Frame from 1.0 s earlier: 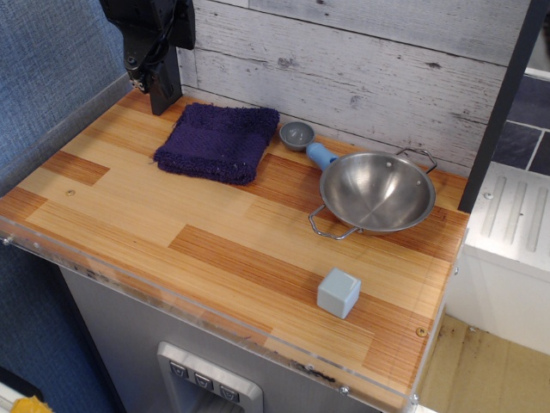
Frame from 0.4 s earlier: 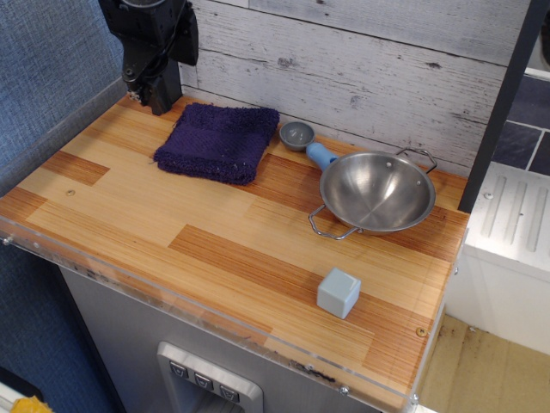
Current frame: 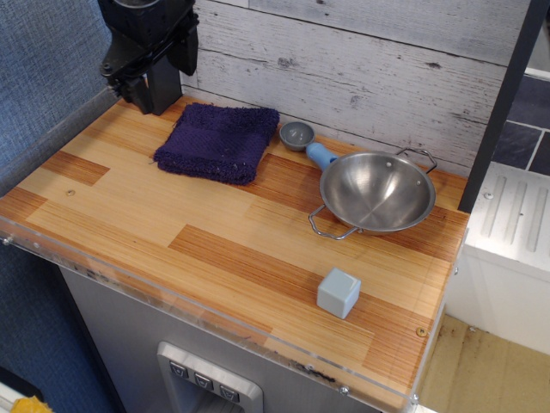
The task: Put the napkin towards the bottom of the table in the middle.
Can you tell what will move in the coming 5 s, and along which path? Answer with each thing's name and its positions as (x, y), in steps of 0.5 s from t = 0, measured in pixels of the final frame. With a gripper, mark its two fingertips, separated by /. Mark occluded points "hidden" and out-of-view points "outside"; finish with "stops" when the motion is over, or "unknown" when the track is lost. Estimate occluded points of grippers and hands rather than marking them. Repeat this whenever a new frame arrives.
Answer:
purple cloth napkin: (218, 142) (218, 142) (218, 142) (218, 142) (218, 142) (219, 141) (219, 141) (197, 180) (187, 216) (190, 225) (196, 231)
black robot gripper: (148, 114)/(190, 76) (139, 92)/(195, 74) (150, 83)/(210, 83) (174, 97)/(230, 99) (181, 120)/(235, 124) (187, 129)/(237, 133) (188, 132)/(237, 137) (162, 170)/(217, 175) (150, 209)/(208, 210) (153, 216)/(212, 217) (155, 201)/(219, 197)

